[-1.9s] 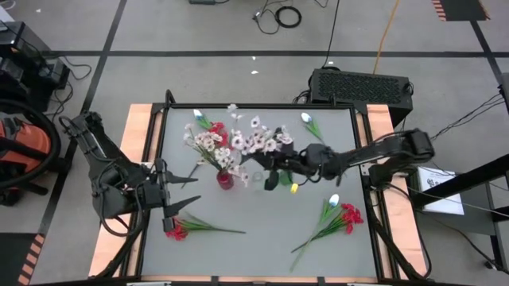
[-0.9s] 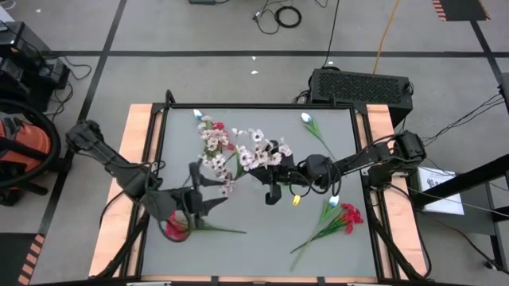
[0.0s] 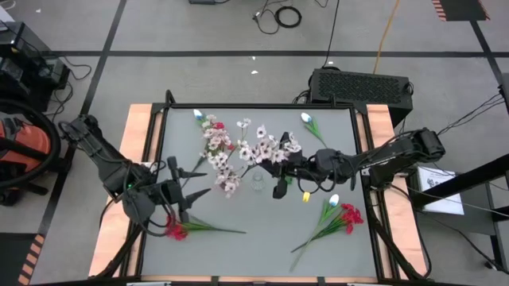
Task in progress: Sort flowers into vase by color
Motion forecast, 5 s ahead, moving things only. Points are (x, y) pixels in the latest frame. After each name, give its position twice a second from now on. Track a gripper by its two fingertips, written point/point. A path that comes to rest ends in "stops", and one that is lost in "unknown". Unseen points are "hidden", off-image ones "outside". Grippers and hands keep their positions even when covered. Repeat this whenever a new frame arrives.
pale pink blossom branch: (262, 151) (258, 148) (251, 152) (252, 154) (254, 156) (249, 155) (250, 155) (245, 153) (241, 155) (237, 156) (234, 160)
robot's right gripper: (253, 159)/(253, 159) (248, 154)/(248, 154) (240, 156)/(240, 156) (244, 160)/(244, 160) (246, 157)/(246, 157) (240, 158)/(240, 158) (239, 157)/(239, 157) (238, 158)/(238, 158) (233, 157)/(233, 157) (229, 160)/(229, 159) (227, 165)/(228, 163)

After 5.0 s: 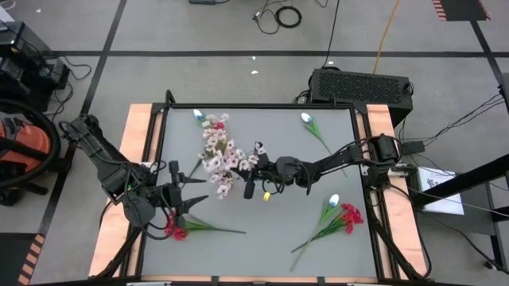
white tulip: (318, 135) (318, 135) (318, 135) (318, 135) (318, 135) (318, 135) (318, 135) (318, 135) (319, 135) (319, 136) (306, 136)
robot's left gripper: (207, 181)/(208, 196) (207, 181)/(208, 196) (204, 185)/(205, 200) (204, 185)/(205, 199) (203, 185)/(204, 200) (199, 190)/(199, 205) (199, 192)/(198, 207) stops
robot's right gripper: (227, 165)/(228, 163) (230, 172)/(233, 161) (238, 172)/(241, 160) (235, 167)/(235, 166) (242, 174)/(246, 164) (296, 155)/(305, 141) (316, 135)/(326, 128) (320, 143)/(329, 137) (322, 143)/(327, 140) (322, 140)/(322, 140) (310, 142)/(310, 142)

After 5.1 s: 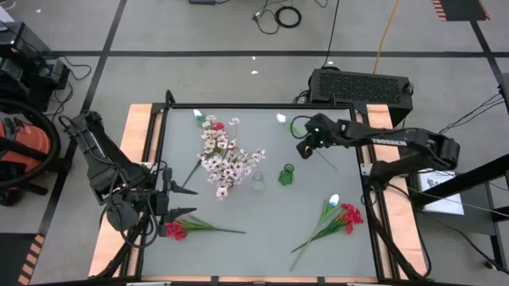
white tulip: (300, 135) (292, 152) (289, 159) (289, 159) (291, 149) (293, 122) (293, 163) (269, 175) (244, 187) (237, 185) (231, 185)
robot's left gripper: (198, 194)/(197, 209) (198, 194)/(197, 209) (198, 194)/(197, 209) (198, 194)/(197, 209) (198, 194)/(197, 209) (200, 196)/(198, 212) (222, 199)/(223, 216) (240, 191)/(242, 208) (238, 190)/(240, 206) (198, 188)/(201, 205) (196, 191)/(199, 208)
robot's right gripper: (304, 140)/(304, 140) (309, 150)/(309, 150) (301, 167)/(305, 162) (303, 170)/(306, 166) (305, 161)/(305, 161) (300, 143)/(300, 143) (288, 179)/(288, 179) (273, 191)/(273, 191) (255, 187)/(255, 187) (249, 180)/(249, 180) (244, 182)/(244, 182)

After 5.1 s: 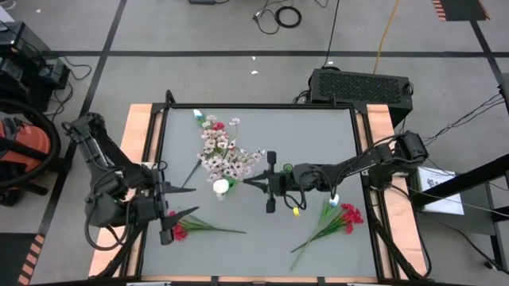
white tulip: (230, 185) (228, 182) (226, 178) (225, 178) (226, 182) (226, 182) (226, 180) (228, 173) (230, 174) (234, 174) (238, 175)
robot's left gripper: (196, 191)/(199, 208) (197, 191)/(200, 208) (197, 191)/(200, 208) (197, 191)/(200, 208) (196, 188)/(200, 205) (192, 175)/(198, 190) (192, 175)/(199, 190) (192, 175)/(199, 190) (192, 176)/(199, 191) (192, 171)/(199, 186) (190, 172)/(196, 187)
robot's right gripper: (244, 181)/(244, 181) (243, 177)/(243, 177) (241, 177)/(241, 177) (245, 179)/(245, 176) (254, 182)/(255, 171) (255, 190)/(255, 179) (245, 182)/(246, 172) (245, 176)/(245, 175) (247, 177)/(247, 176) (255, 181)/(256, 173) (277, 160)/(281, 150)

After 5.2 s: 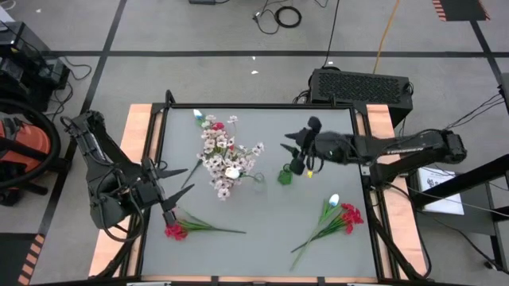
white tulip: (209, 128) (209, 128) (209, 128) (209, 128) (209, 128) (209, 128) (209, 128) (209, 128) (209, 116) (206, 96) (197, 61)
robot's left gripper: (188, 170)/(194, 185) (168, 120)/(177, 130) (166, 104)/(178, 110) (178, 94)/(186, 98) (188, 112)/(195, 115) (190, 122)/(197, 123) (199, 122)/(205, 120) (202, 120)/(208, 119) (206, 117)/(206, 117) (202, 80)/(203, 80) (193, 48)/(193, 48)
robot's right gripper: (281, 144)/(284, 137) (276, 121)/(278, 116) (277, 117)/(280, 112) (274, 125)/(276, 120) (274, 126)/(276, 121) (273, 128)/(275, 123) (273, 128)/(275, 123) (273, 128)/(275, 123) (273, 128)/(275, 123) (273, 128)/(275, 123) (274, 124)/(276, 118)

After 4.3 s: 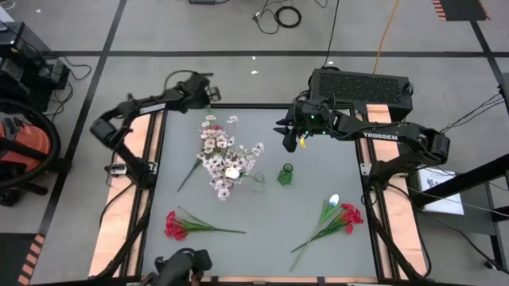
white tulip: (209, 110) (201, 75) (202, 52) (228, 76) (245, 91) (246, 94) (249, 95) (267, 95) (290, 116) (280, 133) (272, 136)
robot's left gripper: (206, 98)/(206, 98) (195, 58)/(195, 58) (199, 40)/(199, 41) (236, 75)/(236, 76) (242, 82)/(242, 83) (244, 85)/(244, 86) (250, 88)/(250, 89) (242, 78)/(245, 94) (216, 124)/(209, 153) (209, 184)/(198, 209) (204, 216)/(195, 234)
robot's right gripper: (273, 128)/(275, 123) (273, 128)/(275, 123) (277, 106)/(279, 100) (253, 122)/(254, 112) (257, 126)/(260, 113) (250, 116)/(253, 104) (251, 104)/(252, 102) (265, 103)/(265, 102) (289, 125)/(289, 125) (271, 144)/(271, 143) (265, 144)/(265, 144)

